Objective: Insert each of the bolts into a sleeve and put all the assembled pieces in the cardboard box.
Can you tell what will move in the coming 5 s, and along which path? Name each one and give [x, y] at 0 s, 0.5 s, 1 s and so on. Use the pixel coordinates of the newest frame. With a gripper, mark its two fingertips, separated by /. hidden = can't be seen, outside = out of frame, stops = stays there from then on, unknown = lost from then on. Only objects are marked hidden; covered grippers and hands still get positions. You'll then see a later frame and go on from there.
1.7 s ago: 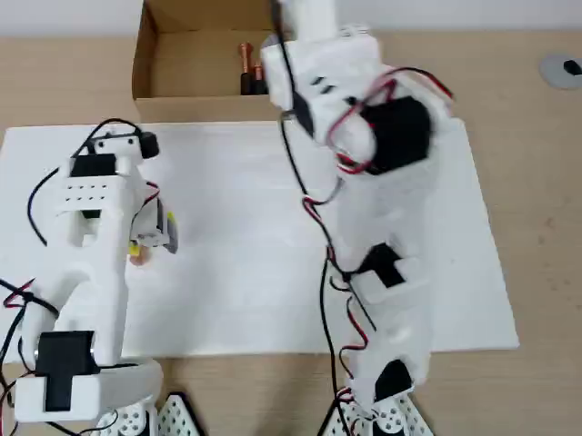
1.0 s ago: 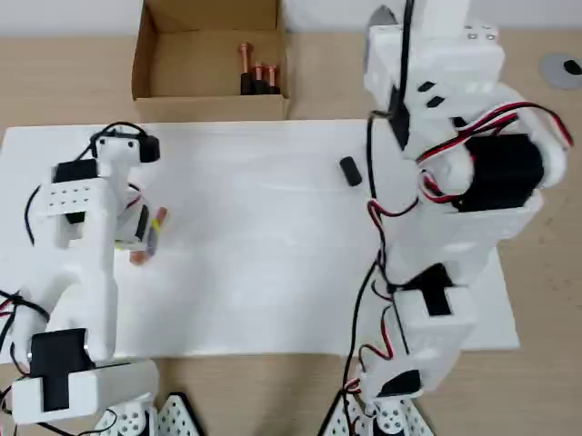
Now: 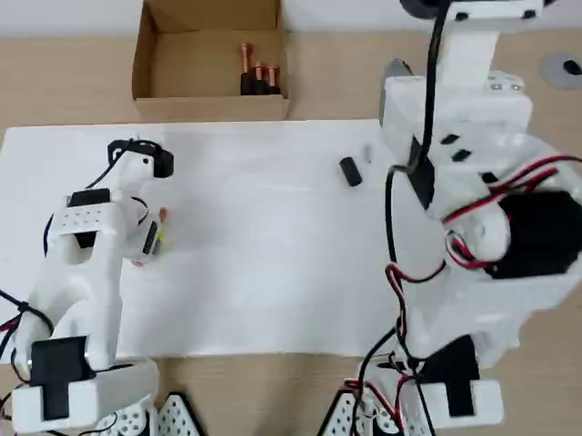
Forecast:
copper bolt: [150, 236] [150, 221] [149, 214] [151, 239] [157, 236] [156, 214] stops
left gripper: [144, 231]/[160, 235] [145, 213]/[158, 221] [143, 206]/[152, 217] [137, 233]/[141, 247] [144, 229]/[148, 243] [144, 208]/[150, 216] [127, 224]/[134, 209] [133, 228]/[139, 205] [140, 229]/[144, 207] [138, 226]/[143, 209] [135, 219]/[143, 208]
right gripper: [395, 61]/[403, 61] [396, 61]/[404, 61] [395, 62]/[404, 63] [390, 70]/[399, 70] [388, 73]/[397, 73] [383, 82]/[392, 82] [378, 92]/[388, 90] [370, 99]/[380, 96] [366, 101]/[376, 98] stops

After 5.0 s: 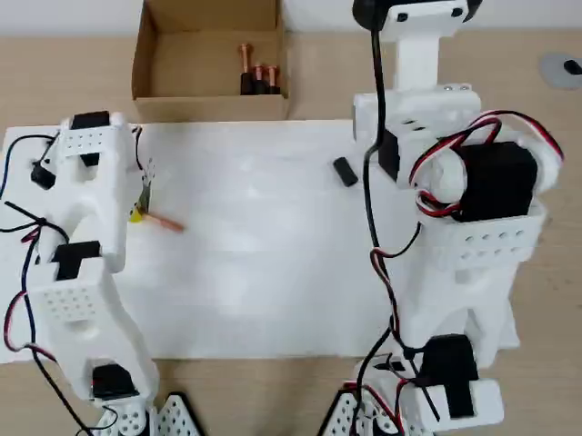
copper bolt: [156, 219] [137, 214] [118, 209] [101, 203] [93, 197] [88, 197] [88, 197] [88, 197] [90, 201] stops
left gripper: [135, 219]/[143, 208] [118, 207]/[130, 197] [102, 194]/[117, 185] [88, 186]/[105, 178] [80, 196]/[98, 186] [76, 203]/[93, 192] [76, 203]/[93, 192] [76, 203]/[93, 192] [79, 206]/[95, 195] stops
right gripper: [366, 102]/[376, 99] [355, 124]/[370, 118] [343, 147]/[365, 137] [335, 167]/[361, 154] [335, 174]/[362, 159] [335, 176]/[362, 162] [334, 176]/[360, 163] [334, 180]/[357, 165] [334, 178]/[355, 166] [332, 179]/[350, 169] [333, 182]/[349, 172]

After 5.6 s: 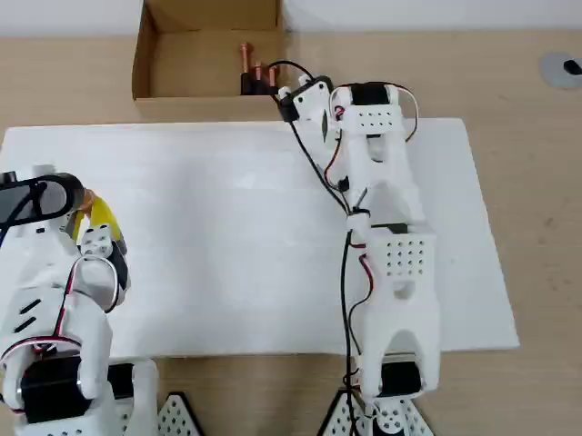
copper bolt: [91, 202] [91, 202] [79, 213] [67, 223] [67, 223] [67, 217] [71, 201] [140, 197] [179, 200] [184, 196] [186, 190]
black sleeve: [341, 180] [342, 182] [312, 146] [283, 110] [286, 118] hidden [213, 226] [207, 217] stops
left gripper: [79, 207]/[96, 196] [79, 207]/[96, 196] [64, 212]/[83, 201] [49, 217]/[70, 205] [49, 217]/[69, 205] [46, 213]/[67, 201] [41, 201]/[63, 187] [109, 195]/[137, 184] [152, 192]/[180, 188] [163, 189]/[191, 187] [169, 186]/[201, 186]
right gripper: [334, 183]/[349, 173] [335, 185]/[350, 175] [305, 152]/[321, 140] [276, 118]/[292, 104] [273, 140]/[289, 127] [240, 205]/[255, 192] [205, 232]/[222, 218] [196, 223]/[215, 206] stops

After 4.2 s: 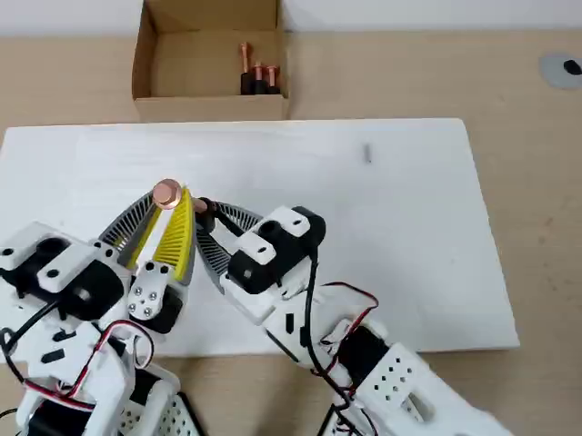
copper bolt: [184, 200] [185, 193] [186, 187] [187, 181] [206, 202] [212, 164] [189, 71] hidden hidden hidden hidden
black sleeve: [206, 214] [206, 214] [206, 214] [206, 214] [211, 211] [221, 195] hidden hidden hidden hidden hidden
left gripper: [159, 191]/[185, 188] [166, 188]/[195, 187] [172, 185]/[204, 186] [178, 182]/[214, 184] [181, 173]/[213, 179] [135, 194]/[165, 196] [89, 222]/[100, 221] [68, 232]/[77, 230] [75, 234]/[85, 231] [85, 250]/[94, 247] [96, 261]/[105, 259]
right gripper: [195, 221]/[215, 203] [196, 221]/[215, 203] [196, 221]/[215, 203] [196, 221]/[216, 203] [199, 217]/[219, 200] [201, 176]/[222, 162] [186, 71]/[205, 58] [209, 20]/[227, 11] [219, 49]/[235, 41] [221, 74]/[238, 67] [223, 90]/[250, 65]

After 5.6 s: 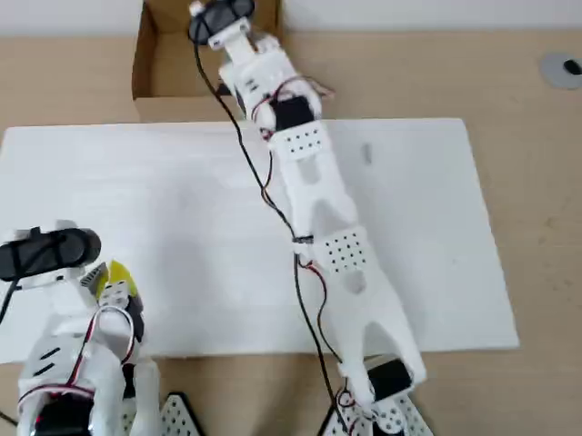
left gripper: [105, 263]/[114, 261] [105, 263]/[115, 262] [113, 268]/[123, 265] [122, 276]/[132, 274] [129, 283]/[140, 280] [131, 284]/[143, 281] [138, 286]/[150, 285] stops
right gripper: [227, 73]/[257, 38] [247, 48]/[272, 27] [391, 14]/[410, 5] [381, 135]/[398, 129] [370, 233]/[385, 228] [359, 260]/[372, 256] [356, 269]/[368, 265] stops

